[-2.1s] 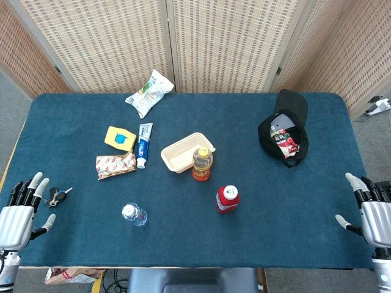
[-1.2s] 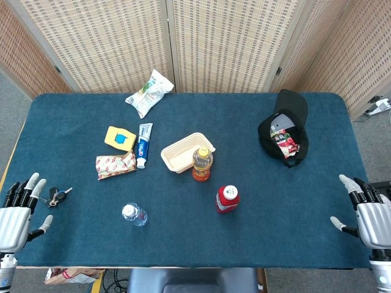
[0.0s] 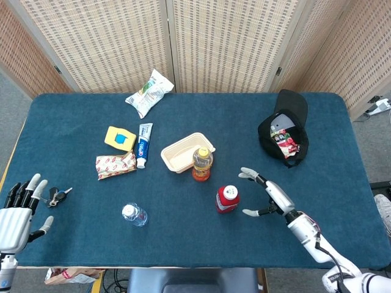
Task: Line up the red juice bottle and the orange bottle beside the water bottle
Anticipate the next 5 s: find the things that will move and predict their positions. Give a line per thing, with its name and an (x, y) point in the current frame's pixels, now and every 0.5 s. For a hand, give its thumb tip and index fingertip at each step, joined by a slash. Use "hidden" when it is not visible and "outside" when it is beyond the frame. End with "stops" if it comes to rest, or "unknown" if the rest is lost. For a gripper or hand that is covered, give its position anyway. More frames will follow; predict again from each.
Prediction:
red juice bottle with white cap: (227, 199) (227, 199) (227, 199) (221, 199) (201, 205) (180, 211) (171, 211) stops
left robot hand: (51, 217)/(46, 181) (50, 217)/(44, 181) (49, 217)/(43, 180) (48, 217)/(42, 180) (47, 218)/(41, 181) (43, 218)/(37, 182) (41, 219)/(33, 182) (42, 218)/(34, 182) (45, 217)/(38, 181) (50, 218)/(44, 181) (50, 218)/(44, 181)
right robot hand: (243, 211)/(239, 175) (229, 212)/(222, 178) (223, 209)/(217, 184) (213, 208)/(209, 191) (195, 216)/(188, 198) (175, 224)/(167, 205) (169, 225)/(158, 200) (177, 226)/(162, 187) (198, 218)/(186, 175) (220, 196)/(218, 149) (211, 185)/(213, 141)

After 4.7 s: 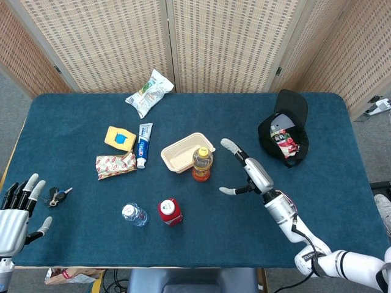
orange bottle with yellow cap: (202, 164) (202, 164) (202, 164) (202, 166) (208, 179) (211, 194) (210, 207) (208, 210) stops
right robot hand: (220, 189)/(222, 142) (205, 182)/(207, 140) (196, 180)/(199, 143) (194, 177)/(193, 154) (200, 188)/(198, 169) (204, 202)/(200, 186) (204, 216)/(199, 199) (204, 220)/(195, 198) (205, 222)/(193, 190) (212, 223)/(199, 183) (242, 213)/(232, 176)

